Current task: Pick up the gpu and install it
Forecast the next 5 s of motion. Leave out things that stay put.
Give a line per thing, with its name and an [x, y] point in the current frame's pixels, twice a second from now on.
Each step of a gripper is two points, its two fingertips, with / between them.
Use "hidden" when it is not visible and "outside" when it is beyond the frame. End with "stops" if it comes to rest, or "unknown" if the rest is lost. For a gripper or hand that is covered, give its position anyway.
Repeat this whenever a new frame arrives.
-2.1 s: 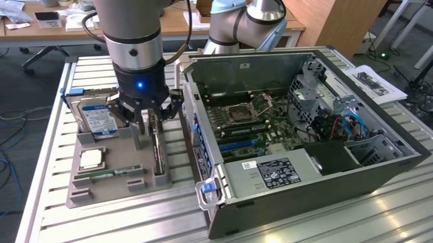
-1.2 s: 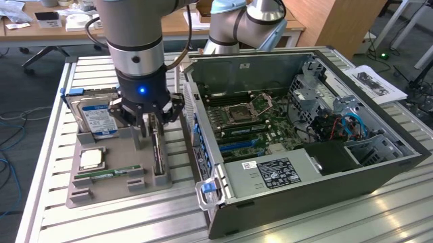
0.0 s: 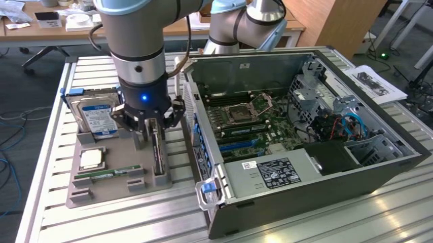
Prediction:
gripper: [163, 137]/[148, 139] [164, 139]/[148, 140] [164, 140]/[149, 142] [164, 142]/[149, 144] [165, 143]/[150, 145] stops

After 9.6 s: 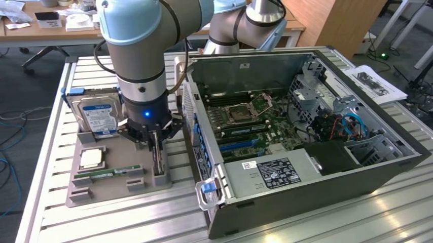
graphics card: [156, 150] [156, 149] [156, 148] [156, 146] [156, 144] [155, 142] [155, 140] [154, 139] stops
gripper: [161, 147]/[153, 148] [161, 147]/[153, 148] [160, 145]/[153, 146] [160, 143]/[152, 144] [160, 141]/[152, 142] [160, 139]/[152, 140] [159, 137]/[151, 138] stops

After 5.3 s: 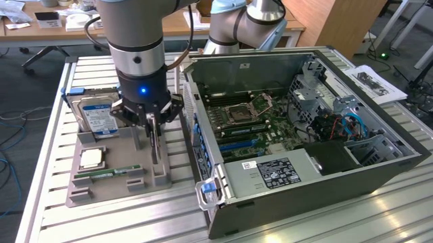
graphics card: [154, 136] [153, 134] [153, 133] [153, 133] [153, 133] [153, 132] [152, 131] [152, 130] [152, 128] stops
gripper: [159, 132]/[150, 133] [159, 131]/[150, 132] [158, 130]/[150, 131] [158, 130]/[150, 131] [158, 130]/[150, 131] [158, 129]/[150, 130] [158, 128]/[150, 129] [158, 126]/[149, 127] [158, 125]/[149, 126] stops

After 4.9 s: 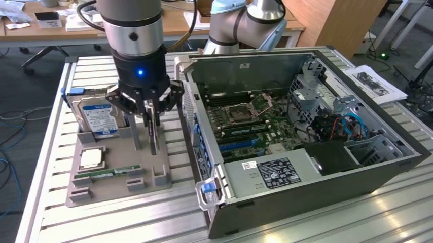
graphics card: [152, 126] [152, 124] [152, 123] [152, 122] [152, 121] [151, 119] [151, 117] [151, 116] [151, 114] stops
gripper: [157, 123]/[149, 124] [157, 122]/[149, 123] [157, 120]/[148, 121] [157, 119]/[148, 120] [157, 118]/[148, 119] [157, 116]/[148, 117] [156, 114]/[147, 115] [156, 113]/[147, 114] [156, 111]/[147, 112] stops

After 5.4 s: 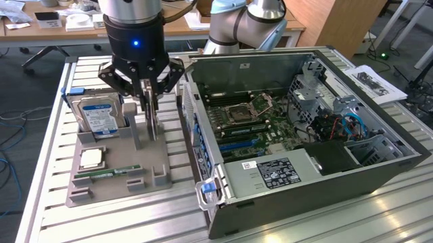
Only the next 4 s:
graphics card: [150, 110] [150, 108] [150, 106] [149, 104] [149, 102] [149, 100] [148, 97] [148, 94] [147, 91]
gripper: [155, 107]/[146, 108] [155, 105]/[146, 106] [155, 104]/[145, 105] [155, 102]/[145, 103] [154, 100]/[145, 101] [154, 97]/[144, 98] [154, 95]/[144, 96] [153, 92]/[143, 92] [153, 88]/[143, 89]

